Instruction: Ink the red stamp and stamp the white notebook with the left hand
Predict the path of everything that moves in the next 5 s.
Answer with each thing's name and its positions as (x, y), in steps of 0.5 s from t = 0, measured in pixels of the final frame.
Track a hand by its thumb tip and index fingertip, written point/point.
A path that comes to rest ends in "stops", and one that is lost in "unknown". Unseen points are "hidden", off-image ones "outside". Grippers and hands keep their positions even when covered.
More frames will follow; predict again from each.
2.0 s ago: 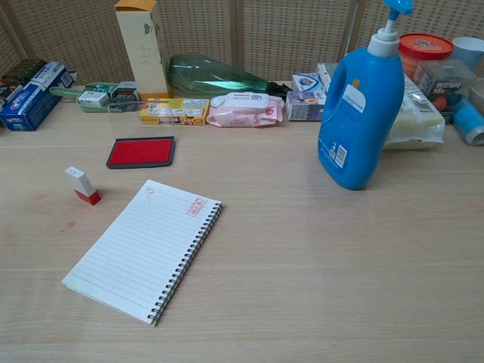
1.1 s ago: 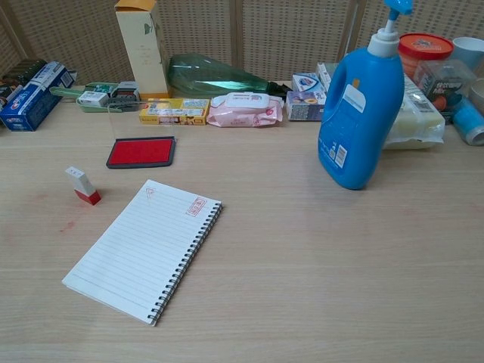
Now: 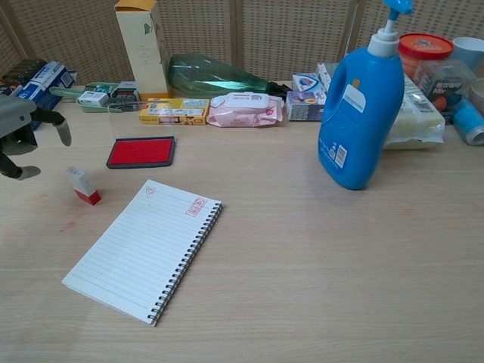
red and white stamp: (83, 186) (83, 186) (83, 186) (83, 186) (82, 187) (79, 185) (83, 158) (102, 131) (126, 144) (127, 145) (127, 141)
grey robot hand: (39, 171)/(68, 144) (59, 177)/(84, 159) (66, 180)/(90, 166) (70, 178)/(87, 170) (70, 179)/(82, 176) (69, 176)/(79, 175) (71, 150)/(82, 147) (91, 123)/(101, 120) (118, 136)/(125, 134) (121, 139)/(129, 139) (121, 135)/(130, 134)

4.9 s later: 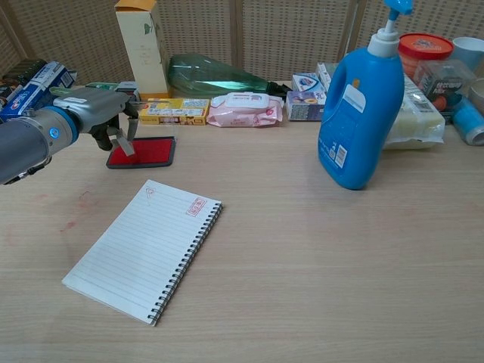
red and white stamp: (126, 146) (129, 126) (142, 151) (150, 171) (153, 180) (154, 185) (154, 185) (142, 145) (95, 142) (68, 151) (73, 173)
grey robot hand: (121, 141)/(129, 141) (122, 119)/(131, 117) (133, 144)/(144, 142) (141, 162)/(152, 162) (144, 171)/(156, 171) (146, 178)/(157, 178) (147, 177)/(159, 177) (133, 137)/(144, 135) (86, 135)/(98, 133) (58, 144)/(70, 142) (59, 169)/(69, 163)

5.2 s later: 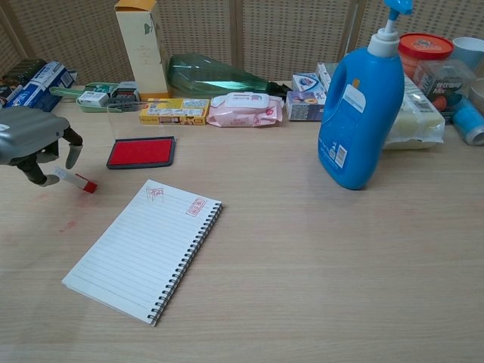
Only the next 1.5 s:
grey robot hand: (59, 178)/(68, 168) (59, 167)/(66, 156) (50, 143)/(54, 130) (31, 125)/(35, 107)

